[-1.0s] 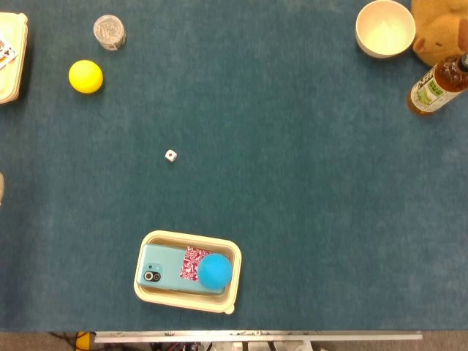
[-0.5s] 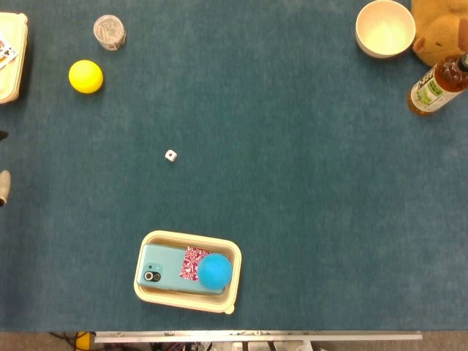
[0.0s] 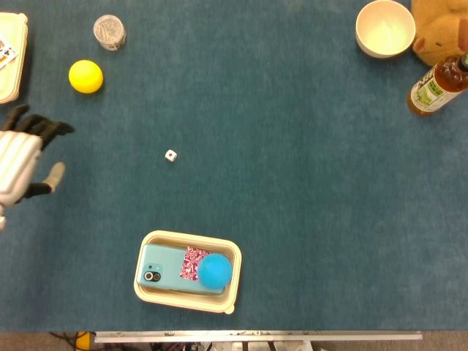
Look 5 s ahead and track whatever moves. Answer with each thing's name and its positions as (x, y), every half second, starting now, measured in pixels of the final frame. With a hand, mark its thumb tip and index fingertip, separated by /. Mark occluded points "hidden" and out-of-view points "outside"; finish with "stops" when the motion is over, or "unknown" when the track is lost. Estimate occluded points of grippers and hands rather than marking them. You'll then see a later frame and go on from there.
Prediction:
small white die: (171, 156) (171, 156) (171, 156) (171, 156) (171, 156) (173, 154) (175, 149) (175, 147) (175, 147) (176, 143) (176, 138)
left robot hand: (61, 164)/(73, 130) (121, 183)/(126, 147) (159, 189)/(150, 158) (174, 191)/(165, 158) (176, 195)/(167, 162) (180, 192)/(171, 160) (183, 186)/(173, 153) (183, 187)/(174, 154) (184, 187)/(175, 155) (189, 182)/(179, 150) (187, 174)/(177, 140)

